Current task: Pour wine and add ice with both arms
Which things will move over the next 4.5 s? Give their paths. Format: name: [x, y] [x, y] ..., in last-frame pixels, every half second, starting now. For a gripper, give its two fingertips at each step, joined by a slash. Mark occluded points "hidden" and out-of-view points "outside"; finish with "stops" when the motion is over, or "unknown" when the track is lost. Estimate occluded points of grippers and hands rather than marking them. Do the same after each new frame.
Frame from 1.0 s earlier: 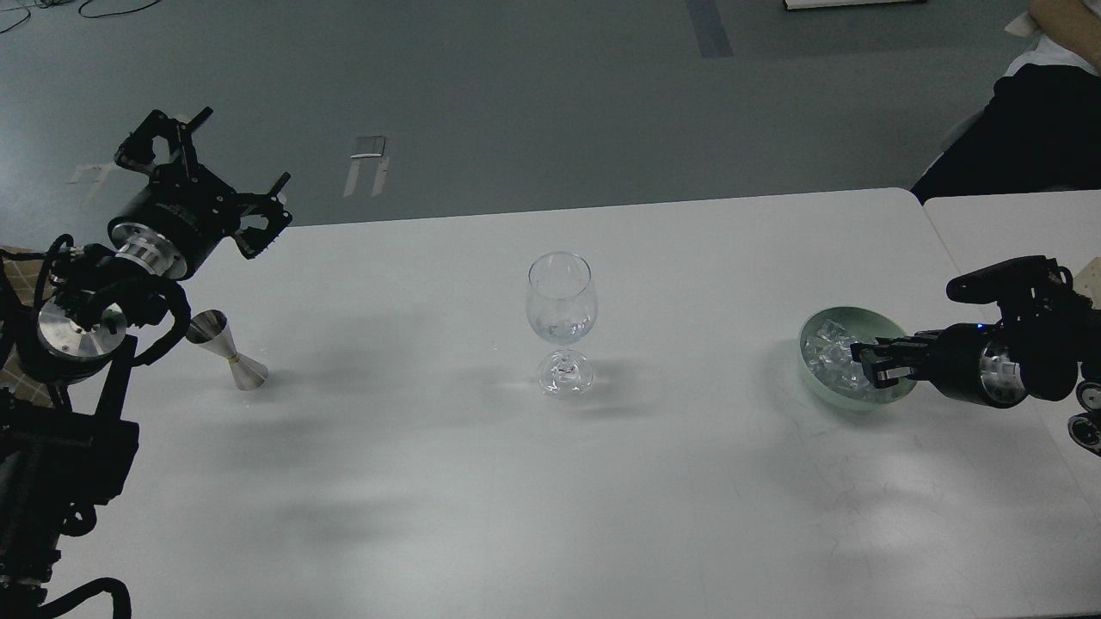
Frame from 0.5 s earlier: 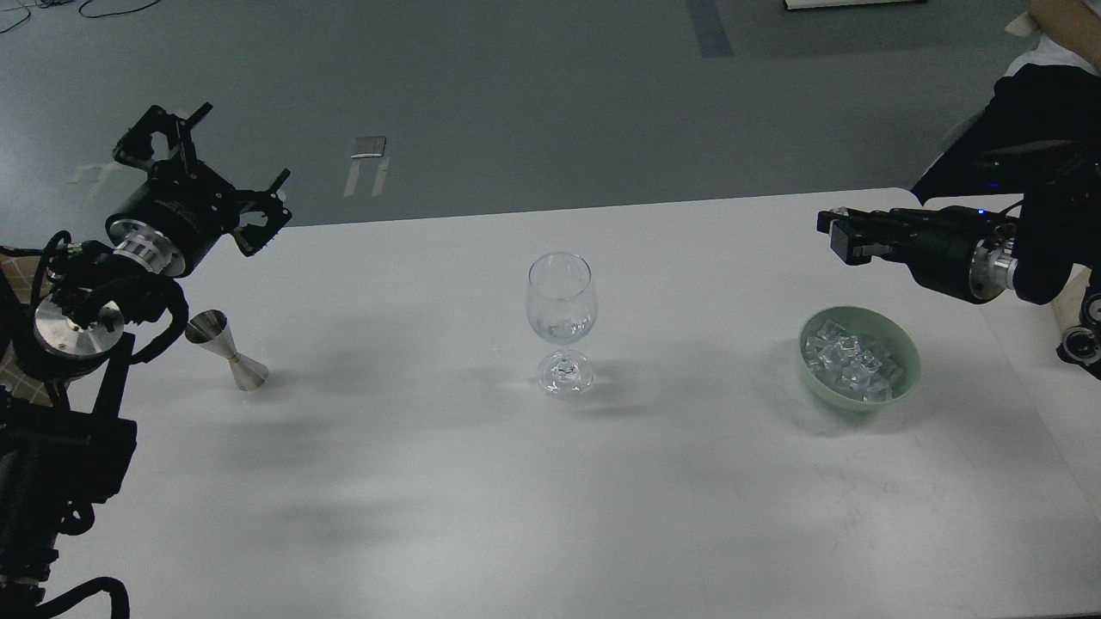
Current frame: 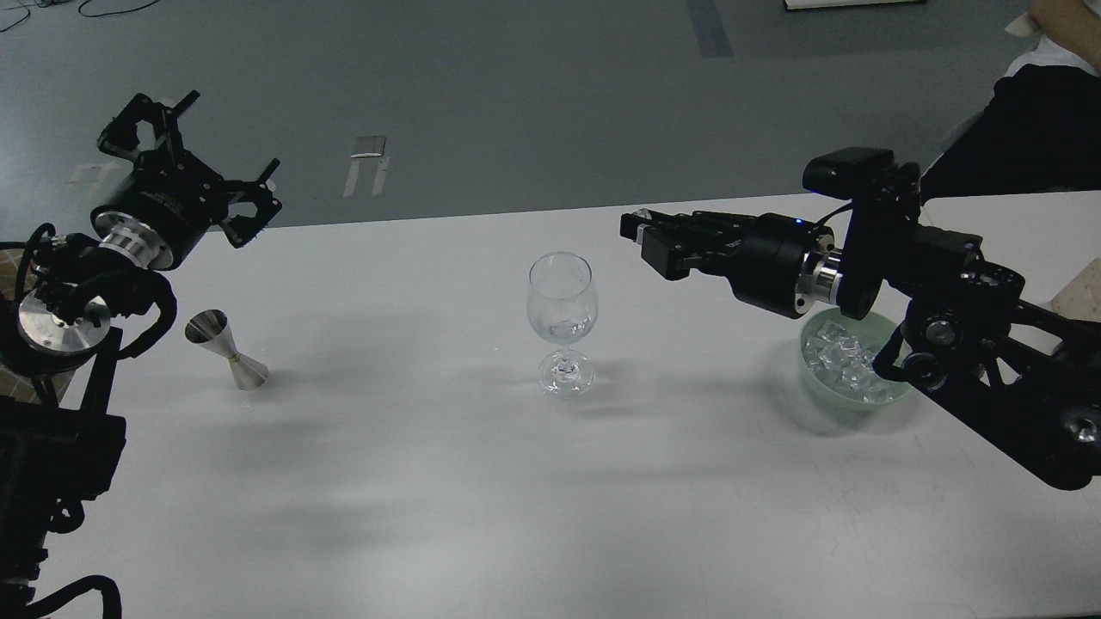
clear ice cube: [642, 218] [584, 208] [556, 237] [559, 250] [557, 252] [553, 255] [549, 259] [557, 320] stops
robot's right gripper: [629, 229]/[633, 228] [565, 212]/[568, 211] [542, 246]/[545, 244] [546, 260]/[549, 258] [545, 259]/[549, 257] [531, 267]/[545, 260] [526, 267]/[549, 256] [513, 261]/[542, 247] [534, 102]/[598, 104] outside

